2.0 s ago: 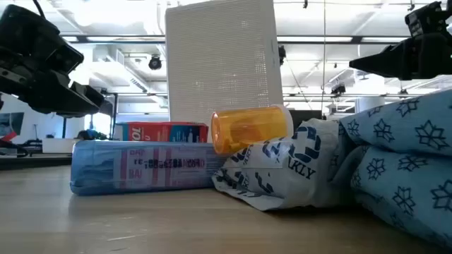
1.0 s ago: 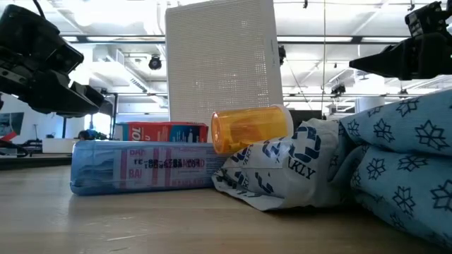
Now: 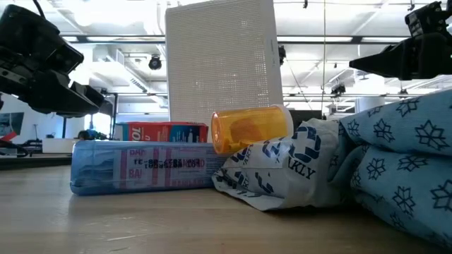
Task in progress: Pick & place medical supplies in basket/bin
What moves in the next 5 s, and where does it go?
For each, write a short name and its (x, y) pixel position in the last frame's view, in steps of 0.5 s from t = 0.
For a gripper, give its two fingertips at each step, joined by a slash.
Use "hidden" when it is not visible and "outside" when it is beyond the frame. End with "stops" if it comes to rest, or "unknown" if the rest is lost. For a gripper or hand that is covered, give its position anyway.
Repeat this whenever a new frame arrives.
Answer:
white perforated basket: (225, 79) (225, 79) (225, 79) (225, 79) (225, 79) (225, 79) (225, 79) (225, 79) (220, 79) (215, 79) (210, 79)
robot's left gripper: (93, 120)/(93, 120) (93, 120)/(93, 120) (98, 124)/(98, 124) (100, 117)/(100, 117) (106, 120)/(106, 120) (107, 130)/(108, 130) (123, 130)/(128, 118) (129, 128)/(135, 120) (126, 120)/(130, 112) (121, 121)/(126, 114) (112, 103)/(119, 101)
robot's right gripper: (352, 64)/(349, 65) (348, 60)/(348, 79) (343, 39)/(341, 57) (304, 17)/(309, 34) (301, 21)/(307, 36) (284, 27)/(291, 41) (287, 35)/(295, 48) (283, 17)/(288, 33) outside/(273, 11) outside/(260, 15) (249, 4)/(256, 19)

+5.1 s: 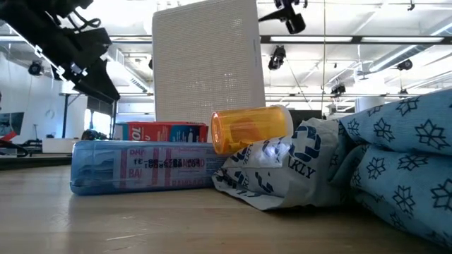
white perforated basket: (209, 79) (209, 79) (209, 79) (209, 79) (232, 79) (299, 83) (287, 97) (262, 107) (261, 105) stops
robot's left gripper: (112, 100)/(119, 98) (108, 102)/(117, 100) (108, 103)/(117, 100) (106, 108)/(115, 105) (106, 108)/(115, 105) (108, 106)/(117, 103) (108, 106)/(117, 103) (107, 107)/(116, 104) (102, 118)/(110, 115) stops
robot's right gripper: (245, 5)/(252, 20) (233, 11)/(240, 26) (228, 11)/(234, 26) (229, 11)/(231, 17) (235, 9)/(235, 10) (268, 22)/(268, 22) (237, 70)/(237, 70) (214, 86)/(215, 86) (202, 73)/(212, 79) (218, 43)/(234, 51) (273, 83)/(284, 82)

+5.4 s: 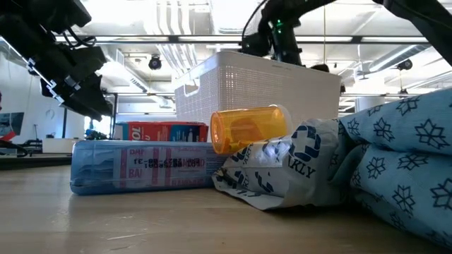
white perforated basket: (258, 105) (297, 102) (311, 100) (317, 99) (321, 98) (321, 98) (319, 99) (314, 101) (308, 103) stops
blue Band-Aid case: (150, 167) (131, 168) (121, 169) (114, 170) (110, 170) stops
orange pill bottle: (252, 129) (247, 126) (244, 125) stops
red Tylenol box: (161, 139) (152, 138) (149, 138) stops
robot's right gripper: (296, 111)/(305, 109) (308, 104)/(318, 103) (294, 87)/(303, 85) (277, 7)/(283, 15) outside outside (406, 71)/(423, 71) (345, 58)/(356, 62) (448, 40)/(451, 48) outside (424, 141)/(416, 125)

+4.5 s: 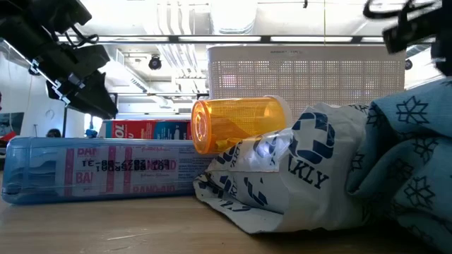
orange pill bottle: (242, 124) (242, 124) (242, 124) (239, 124) (232, 125) stops
white and blue packet: hidden hidden hidden hidden hidden hidden (351, 37) (311, 33) hidden hidden hidden
robot's left gripper: (109, 116)/(117, 112) (110, 117)/(118, 112) (105, 126)/(115, 120) (105, 127)/(115, 121) (105, 127)/(115, 121) (105, 127)/(115, 121) (105, 127)/(115, 121) (112, 123)/(121, 114) (110, 125)/(118, 115) (116, 120)/(124, 109) (117, 131)/(119, 130)
robot's right gripper: outside (424, 141)/(416, 125) (369, 139)/(361, 128) (390, 159)/(379, 149) (372, 157)/(368, 150) (374, 164)/(373, 159) (377, 115)/(380, 116) outside/(291, 3) (291, 61)/(302, 63) (277, 46)/(291, 50) (282, 23)/(295, 20)

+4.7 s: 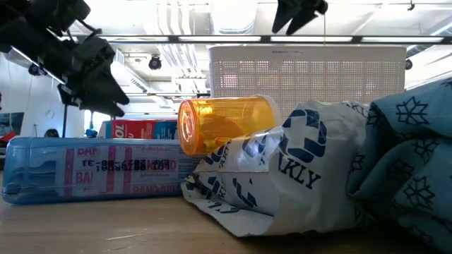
robot's left gripper: (124, 112)/(129, 103) (119, 138)/(122, 140) (126, 149)/(131, 154) (122, 133)/(128, 136) (117, 132)/(125, 131) (115, 133)/(121, 131) (116, 145)/(118, 146) (132, 141)/(136, 143) (154, 156)/(158, 160) (147, 160)/(149, 163) (181, 24)/(185, 17)
robot's right gripper: (275, 32)/(287, 35) (284, 23)/(297, 20) (284, 23)/(297, 20) (285, 26)/(300, 22) (287, 27)/(301, 23) (289, 28)/(304, 25) stops

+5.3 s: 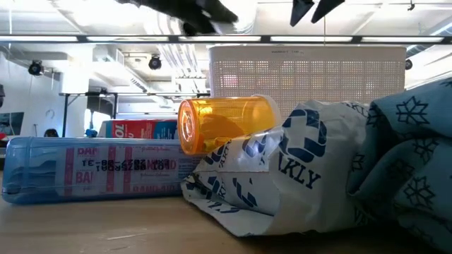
robot's left gripper: (234, 26)/(238, 19) (273, 77)/(279, 73) (258, 66)/(266, 59) (203, 42)/(207, 32) (152, 64)/(157, 47) (122, 103)/(125, 83) (121, 107)/(125, 87) (122, 106)/(125, 86) (122, 108)/(125, 89) (121, 109)/(125, 89) (123, 107)/(128, 87)
robot's right gripper: (293, 25)/(312, 22) (327, 25)/(350, 27) (325, 37)/(348, 37) (324, 40)/(346, 44) (307, 9)/(327, 36) (372, 23)/(398, 47) (406, 114)/(434, 112) (391, 185)/(428, 177) (406, 176)/(422, 172) outside/(381, 12) outside/(322, 11)

